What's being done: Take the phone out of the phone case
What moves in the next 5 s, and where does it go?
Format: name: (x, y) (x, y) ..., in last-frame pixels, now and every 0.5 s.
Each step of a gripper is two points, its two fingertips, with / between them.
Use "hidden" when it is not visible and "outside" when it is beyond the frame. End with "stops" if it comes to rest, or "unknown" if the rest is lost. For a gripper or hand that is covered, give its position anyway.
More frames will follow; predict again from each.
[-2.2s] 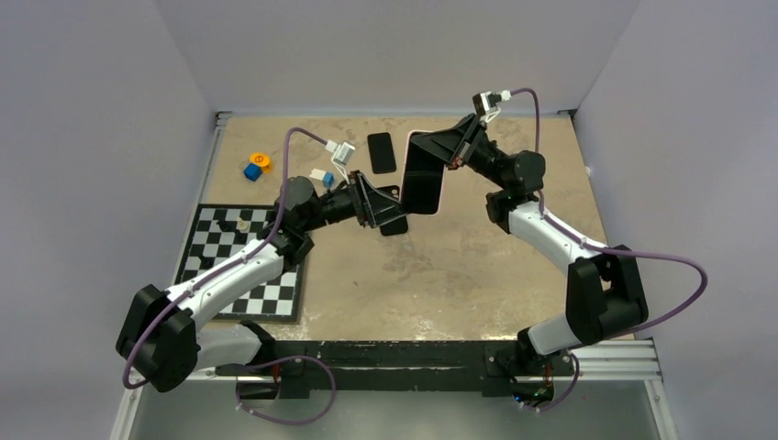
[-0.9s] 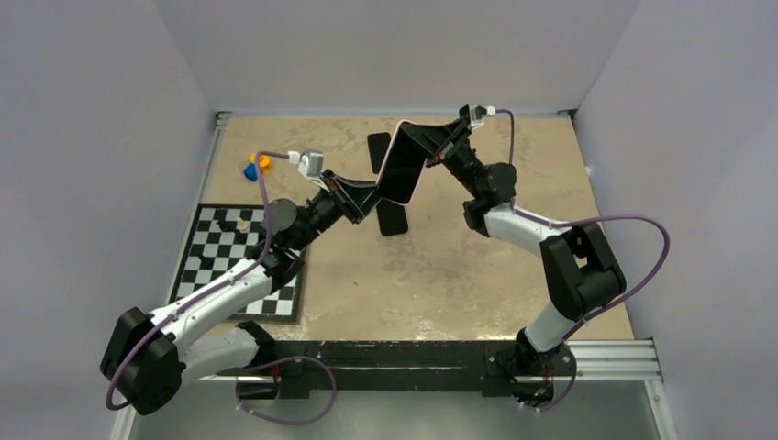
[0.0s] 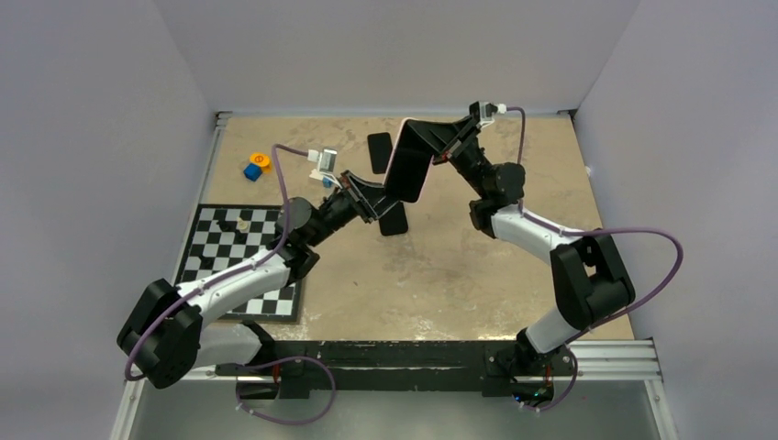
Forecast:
black phone: (410, 160) (400, 159) (422, 163) (442, 167) (441, 174) (444, 174) (443, 174) (439, 175) (434, 177) (408, 164) (405, 161)
pink phone case: (410, 160) (400, 159) (422, 163) (442, 167) (441, 174) (444, 174) (443, 174) (439, 175) (434, 177) (408, 164) (405, 161)
robot's left gripper: (404, 187)/(405, 187) (390, 178)/(392, 179) (377, 218)/(388, 223) (395, 238)/(397, 240) (417, 211)/(416, 210) (419, 209)/(420, 207) (423, 206)/(425, 203) (431, 200)/(431, 200) (427, 202)/(427, 202) (402, 190)/(402, 190) (402, 186)/(402, 186)
robot's right gripper: (408, 122)/(405, 123) (403, 118)/(400, 121) (435, 123)/(433, 124) (439, 129)/(439, 130) (435, 135)/(435, 136) (436, 136)/(435, 137) (436, 136)/(435, 137) (428, 138)/(428, 139) (419, 153)/(423, 152) (445, 179)/(450, 177) (432, 192)/(433, 190)

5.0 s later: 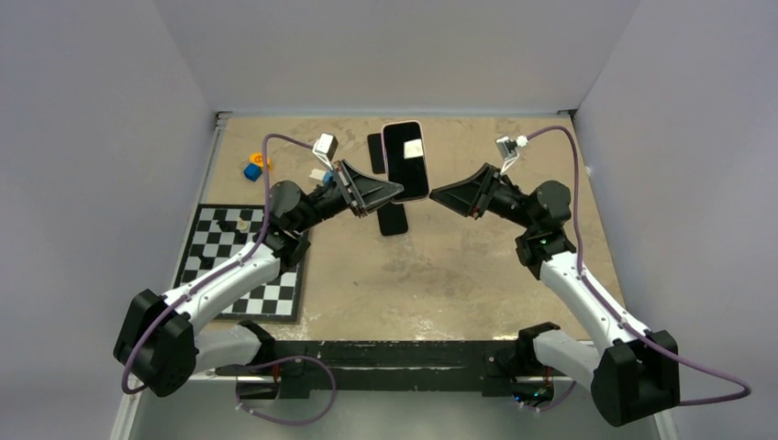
pink phone case: (405, 160) (403, 157) (400, 151) (400, 123) (459, 149) (473, 190) (472, 203) (469, 205) (467, 207) (466, 208) (453, 213)
robot's left gripper: (403, 186)/(402, 186) (401, 184)/(401, 184) (401, 181)/(401, 180) (404, 190)/(403, 189) (404, 200)/(404, 200) (421, 172)/(422, 172) (416, 159)/(417, 158) (414, 162)/(415, 161) (408, 166)/(414, 161) (404, 168)/(414, 160) (393, 153)/(404, 147)
robot's right gripper: (431, 193)/(432, 190) (425, 194)/(425, 191) (414, 186)/(414, 186) (405, 151)/(406, 151) (473, 176)/(474, 177) (479, 205)/(480, 205) (477, 228)/(478, 228) (475, 231)/(476, 231) (474, 232)/(475, 232) (473, 233)/(474, 233) (462, 237)/(463, 237)

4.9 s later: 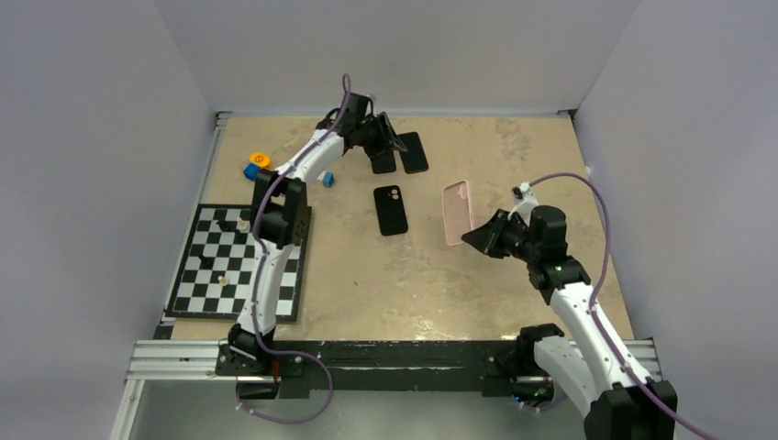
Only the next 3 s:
pink phone case: (457, 213) (427, 214) stops
robot's left gripper: (395, 157)/(406, 150) (378, 155)/(392, 151) (355, 169)/(373, 173) (356, 170)/(373, 174) (358, 169)/(374, 173) (352, 172)/(370, 177) (323, 190)/(345, 202)
robot's right gripper: (465, 237)/(466, 237) (439, 231)/(440, 231) (433, 221)/(434, 222) (435, 223)/(437, 225) (438, 217)/(453, 224) (451, 212)/(477, 213) (481, 222)/(510, 219)

